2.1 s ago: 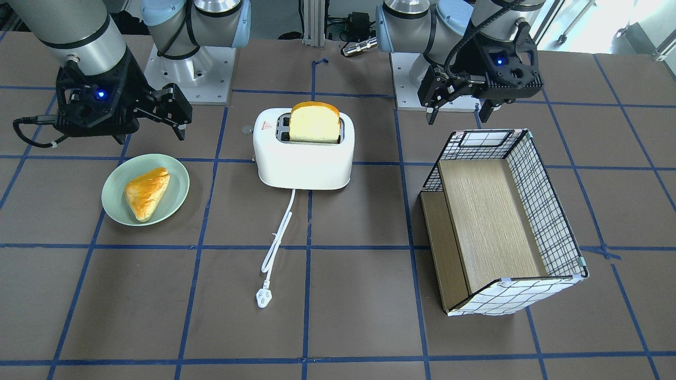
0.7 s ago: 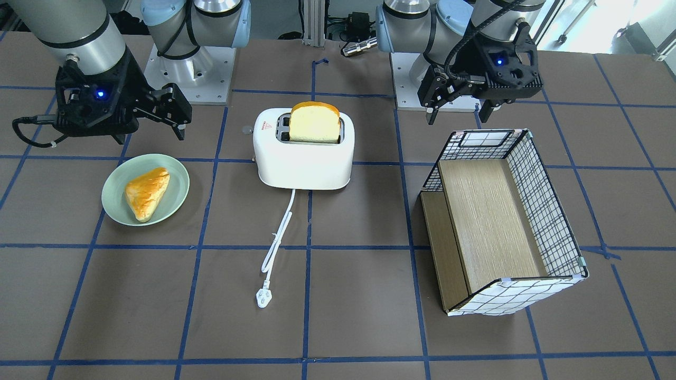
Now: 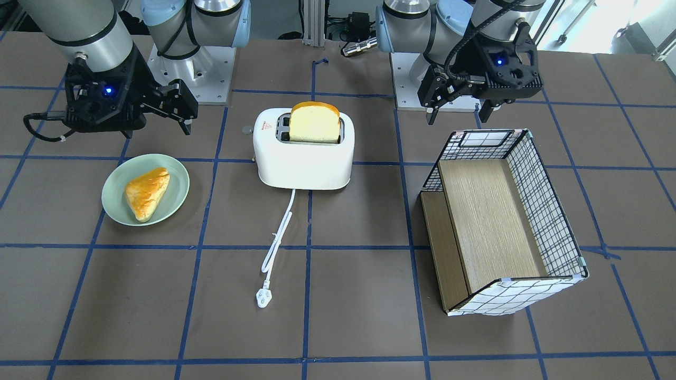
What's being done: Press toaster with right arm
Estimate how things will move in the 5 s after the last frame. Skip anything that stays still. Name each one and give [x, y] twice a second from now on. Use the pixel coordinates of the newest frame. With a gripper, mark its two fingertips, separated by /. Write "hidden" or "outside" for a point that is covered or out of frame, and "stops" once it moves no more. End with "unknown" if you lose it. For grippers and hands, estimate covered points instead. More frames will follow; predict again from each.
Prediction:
robot's right gripper: [190, 127]/[137, 129] [200, 117]/[155, 118] [204, 114]/[191, 114] [228, 107]/[228, 107] [240, 111]/[240, 111] [244, 114]/[244, 114] [245, 117]/[245, 117] [247, 122]/[247, 122] [247, 125]/[247, 125] stops

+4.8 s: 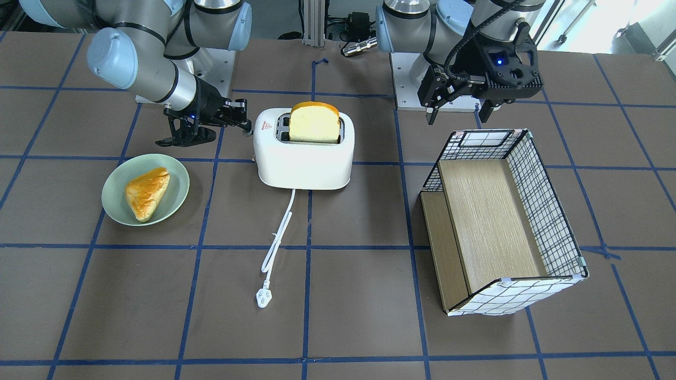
bread slice: [315, 125] [315, 128] [315, 131] [314, 135] [314, 139] [314, 142] [314, 125] stops
grey toaster lever: [248, 131] [249, 134] [249, 137] [250, 141] [250, 144] [250, 147] [248, 130] stops
robot's right gripper: [249, 126]/[249, 126] [249, 130]/[249, 130] [250, 135]/[249, 135] [251, 140]/[251, 140] [251, 142]/[251, 142] [247, 147]/[247, 147] [240, 147]/[240, 147] [217, 128]/[217, 128] [182, 118]/[180, 118] [159, 122]/[133, 121] [147, 122]/[88, 120]

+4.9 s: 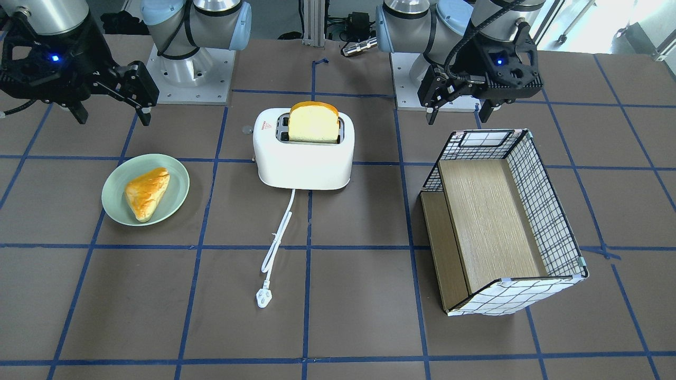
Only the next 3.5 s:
robot's right gripper: [145, 122]/[87, 120] [179, 134]/[121, 132] [197, 136]/[142, 138] [187, 143]/[131, 144] [182, 151]/[126, 149] [162, 155]/[106, 153] [162, 154]/[106, 150] [169, 154]/[114, 149]

